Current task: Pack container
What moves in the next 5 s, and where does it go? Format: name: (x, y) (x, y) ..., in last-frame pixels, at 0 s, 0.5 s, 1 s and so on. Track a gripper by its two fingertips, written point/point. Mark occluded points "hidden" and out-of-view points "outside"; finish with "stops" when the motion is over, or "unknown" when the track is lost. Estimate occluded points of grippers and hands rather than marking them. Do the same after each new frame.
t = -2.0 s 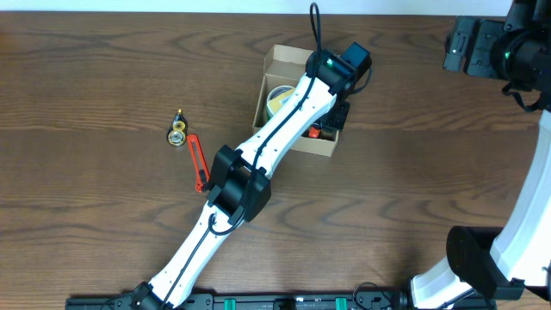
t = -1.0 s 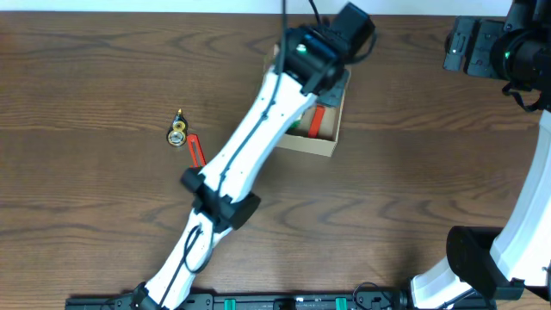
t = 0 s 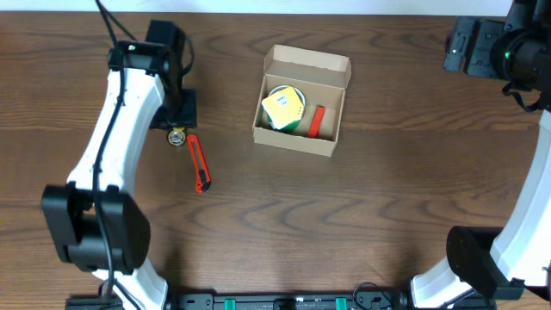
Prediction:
correction tape dispenser: (177, 130) (177, 130) (177, 130) (177, 130) (177, 130) (177, 130) (177, 127) (175, 103) (215, 88) (283, 100) (307, 110)
robot's left gripper: (162, 125)/(187, 125) (167, 135)/(204, 137) (161, 122)/(198, 122) (164, 125)/(200, 126) (165, 133)/(189, 132) (169, 134)/(184, 133) (170, 134)/(184, 133) (161, 104)/(177, 103) (201, 72)/(219, 75) (296, 93)/(313, 100) (313, 99)/(329, 104)

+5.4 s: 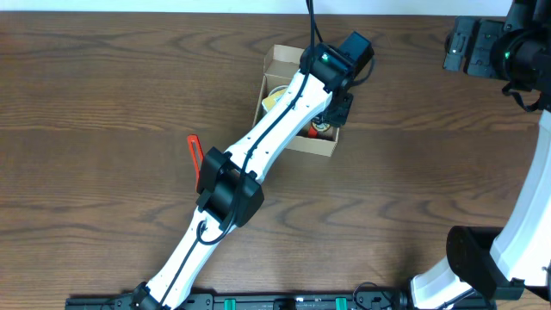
correction tape dispenser: (324, 117) (325, 127) hidden hidden (328, 131) stops
red utility knife: (199, 164) (199, 164) (199, 164) hidden hidden hidden (199, 164) (199, 164) (199, 164) (199, 164) (201, 150)
robot's left gripper: (315, 113)/(330, 117) (315, 124)/(330, 128) (311, 123)/(333, 130) (307, 107)/(325, 112) (258, 83)/(274, 86) (198, 131)/(208, 131) (192, 167)/(218, 162) (185, 163)/(211, 153) (189, 173)/(216, 164) (196, 170)/(205, 167) (202, 169)/(206, 168)

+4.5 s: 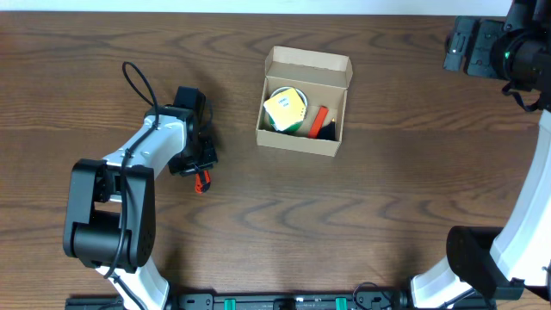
red utility knife: (199, 164) (201, 149) (204, 115) (278, 97) (301, 111) hidden hidden hidden hidden hidden hidden
robot's left gripper: (196, 170)/(205, 167) (202, 170)/(206, 168) (203, 119)/(208, 118) (275, 99)/(280, 100) (299, 115)/(302, 118) (299, 110)/(300, 115) (295, 121)/(295, 125) (295, 121)/(294, 125) (294, 116)/(294, 131) (305, 102)/(307, 110) (242, 84)/(243, 84)

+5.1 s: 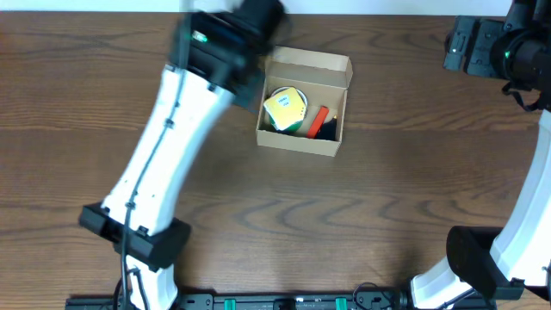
robot's left gripper: (218, 83)/(219, 83) (132, 77)/(133, 77) (146, 77)/(147, 77) (196, 103)/(197, 103) (244, 125)/(244, 125) (257, 126)/(257, 126) (262, 124)/(263, 124) (242, 103)/(243, 103) (246, 81)/(247, 81) (256, 75)/(256, 75) (254, 77)/(254, 77)
robot's right gripper: (449, 39)/(512, 48) (448, 32)/(499, 40) (429, 59)/(429, 59) (396, 76)/(396, 76) (388, 88)/(388, 88) (389, 86)/(389, 86) (390, 83)/(390, 83) (384, 84)/(384, 84) (368, 85)/(368, 85) (355, 76)/(355, 76) (354, 83)/(354, 83)

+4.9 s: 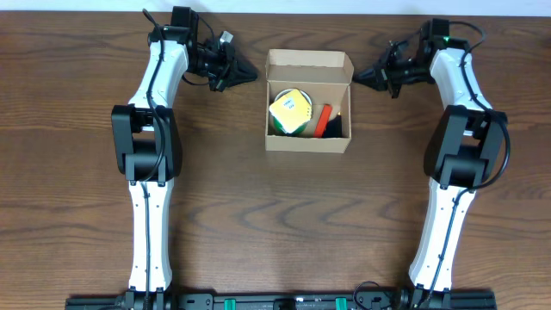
cardboard box: (308, 102) (308, 102) (308, 102) (308, 98) (309, 95) (311, 93) (309, 109) (308, 114) stops
robot's left gripper: (255, 77)/(255, 76) (253, 77)/(253, 77) (268, 72)/(268, 72) (278, 74)/(278, 74) (281, 65)/(281, 65) (275, 52)/(275, 52) (270, 55)/(270, 55) (262, 62)/(262, 62) (280, 55)/(281, 55) (253, 106)/(254, 106) (262, 123)/(262, 123)
robot's right gripper: (355, 79)/(355, 79) (353, 85)/(353, 85) (353, 80)/(353, 80) (347, 75)/(347, 75) (333, 66)/(333, 66) (336, 55)/(336, 55) (335, 56)/(335, 56) (337, 76)/(337, 76) (348, 97)/(348, 97) (350, 93)/(350, 93) (346, 117)/(346, 117)

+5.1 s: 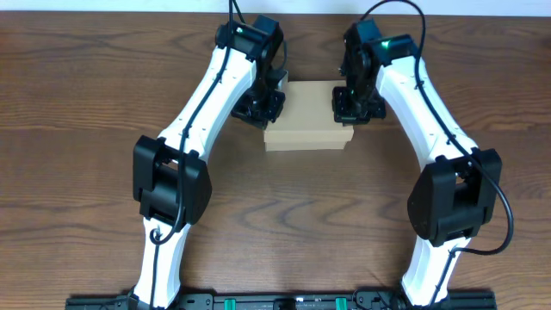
robot's left gripper: (263, 126)/(264, 126) (264, 133)/(265, 134) (204, 89)/(206, 89) (84, 93)/(113, 89) (71, 113)/(129, 105) stops
robot's right gripper: (346, 123)/(346, 123) (345, 128)/(345, 128) (372, 76)/(372, 76) (453, 9)/(455, 9) (428, 28)/(493, 31) (426, 39)/(490, 42) (427, 38)/(491, 42) (449, 35)/(520, 38) (459, 121)/(527, 127) (420, 174)/(473, 180) (403, 173)/(450, 178)

